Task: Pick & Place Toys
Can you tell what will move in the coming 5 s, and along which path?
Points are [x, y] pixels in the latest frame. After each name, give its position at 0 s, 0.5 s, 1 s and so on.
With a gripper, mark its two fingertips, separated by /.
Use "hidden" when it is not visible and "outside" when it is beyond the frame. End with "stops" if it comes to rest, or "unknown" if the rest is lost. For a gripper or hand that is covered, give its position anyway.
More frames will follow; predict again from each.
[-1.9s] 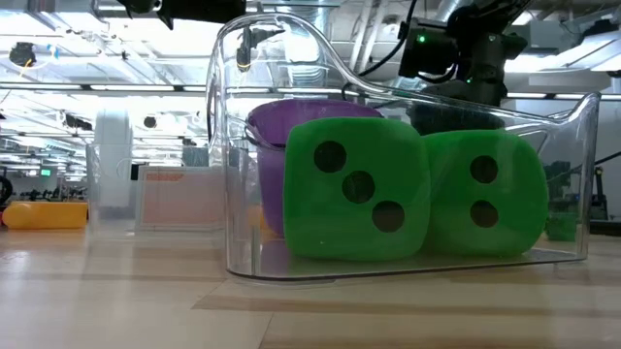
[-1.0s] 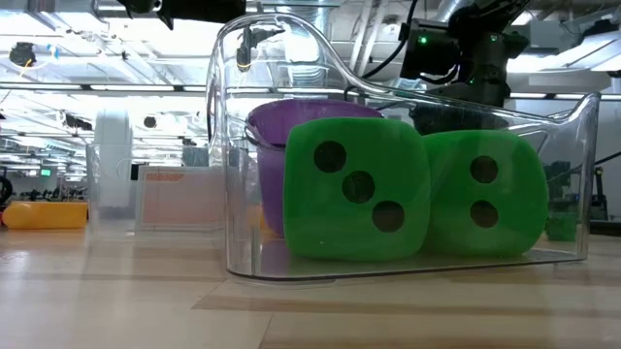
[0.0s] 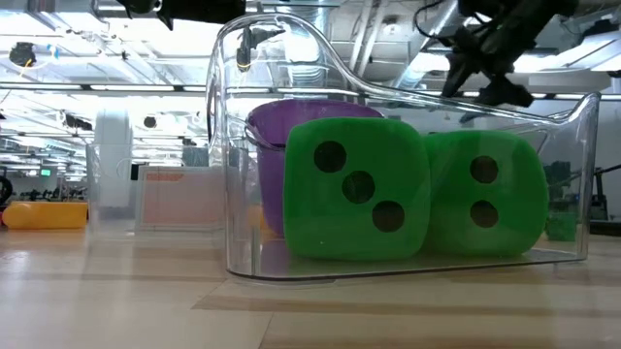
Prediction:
small yellow toy: hidden hidden hidden hidden hidden hidden hidden hidden hidden [453, 73] [465, 102]
robot's right gripper: [440, 106]/[459, 122] [478, 155]/[501, 161] [499, 189]/[523, 186] [508, 208]/[530, 202] [527, 231]/[544, 224] [531, 229]/[543, 225] [530, 228]/[535, 227] [515, 195]/[520, 194] [472, 121]/[476, 123] [444, 63]/[446, 67] [462, 91]/[465, 95]

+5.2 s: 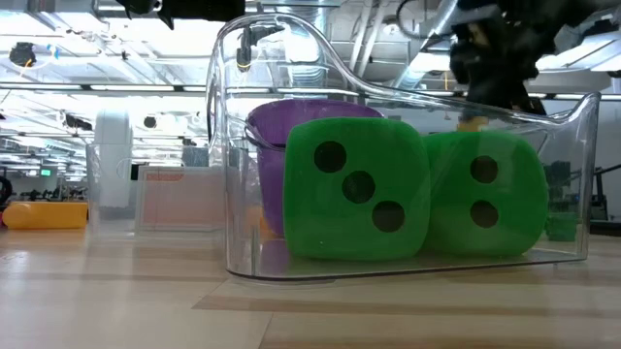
robot's right gripper: [465, 120]/[468, 124] [468, 160]/[471, 163] [459, 152]/[466, 161] [454, 140]/[467, 155] [458, 127]/[477, 140] [484, 120]/[501, 134] [562, 144]/[588, 152] [485, 151]/[511, 160] [438, 176]/[459, 184] [445, 204]/[467, 208] [453, 220]/[471, 221]

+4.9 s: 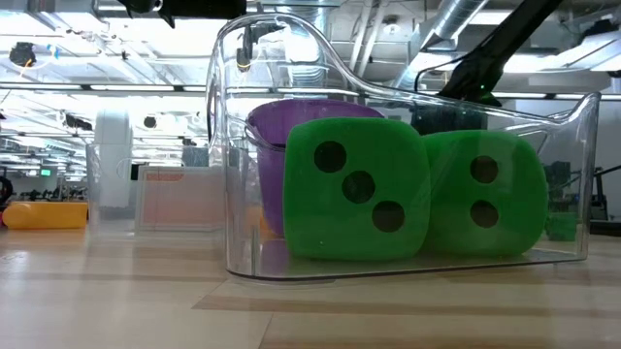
chunky yellow toy: hidden hidden [446, 103] [443, 131] hidden hidden hidden hidden hidden hidden hidden
robot's right gripper: [451, 219]/[472, 221] [459, 198]/[473, 199] [444, 112]/[450, 121] [455, 129]/[460, 139] [455, 178]/[461, 184] [453, 191]/[462, 196] [451, 190]/[463, 197] [441, 188]/[453, 196] [439, 188]/[451, 195] [432, 161]/[444, 170] [433, 68]/[443, 83]

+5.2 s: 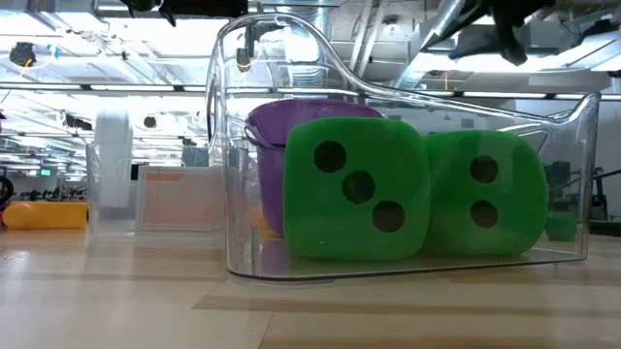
yellow toy drill: [46, 215] [46, 215] [46, 215] [46, 215] [46, 215] [46, 215] [46, 215] [46, 215] [55, 206] [103, 159] [150, 113]
robot's left gripper: [291, 19]/outside [275, 13]/outside [196, 60]/[201, 15] [112, 114]/[88, 91] [79, 159]/[44, 154] [67, 173]/[29, 169] [60, 200]/[18, 204] [45, 209]/outside [38, 209]/[5, 211] [42, 179]/[13, 175] [28, 127]/[7, 113]
robot's right gripper: [440, 41]/[448, 58] [452, 17]/[460, 39] stops

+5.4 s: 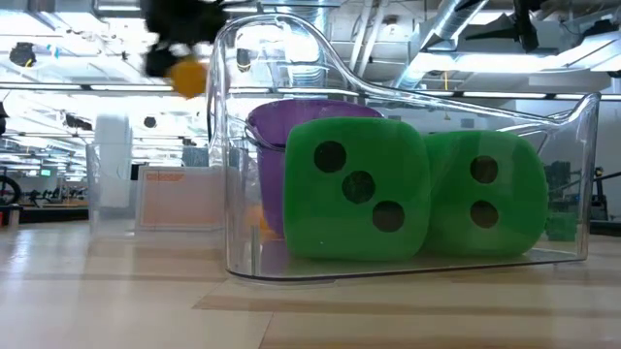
yellow toy drill: [188, 76] [266, 37] [328, 6] [327, 6] [326, 6] [332, 2] [335, 0] [361, 3] [405, 55] [480, 69] [477, 114]
robot's left gripper: [180, 93]/[190, 65] [314, 8]/outside [341, 18]/outside [339, 16]/outside [339, 15]/outside [347, 4]/outside [348, 4]/outside [347, 14]/outside [330, 22]/outside [317, 33]/[320, 5] [316, 36]/[320, 9]
robot's right gripper: [454, 12]/[463, 38] outside/[438, 13] outside/[388, 0] outside/[359, 2] outside/[352, 1] outside/[341, 10] outside/[339, 6] outside/[358, 5] [397, 61]/[403, 67] [481, 69]/[480, 82] [491, 120]/[480, 129]

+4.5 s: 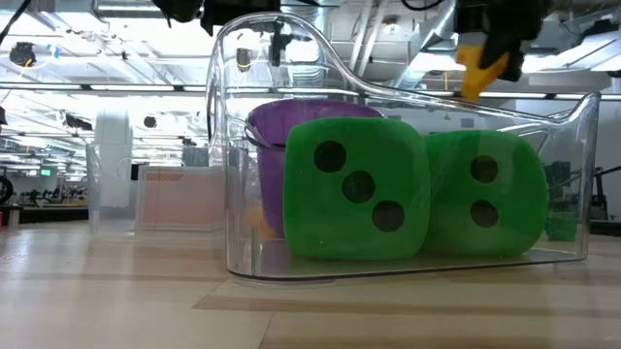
yellow toy drill: [480, 69] [477, 114] [465, 136] [461, 141] [463, 148] [464, 152] hidden hidden hidden hidden hidden
robot's left gripper: [317, 33]/[320, 5] [316, 36]/[320, 9] [318, 35]/[321, 9] [318, 34]/[321, 9] [318, 34]/[321, 9] [318, 34]/[321, 10] [318, 34]/[321, 10] [318, 34]/[321, 9] [314, 22]/outside [300, 52]/[312, 25] [272, 98]/[288, 88]
robot's right gripper: [481, 69]/[480, 82] [491, 120]/[480, 129] [472, 142]/[462, 148] [470, 144]/[461, 151] [480, 159]/[472, 165] [484, 158]/[473, 166] [484, 155]/[474, 166] [435, 68]/[436, 88] outside/[436, 2] outside/[443, 2] outside/[443, 2]

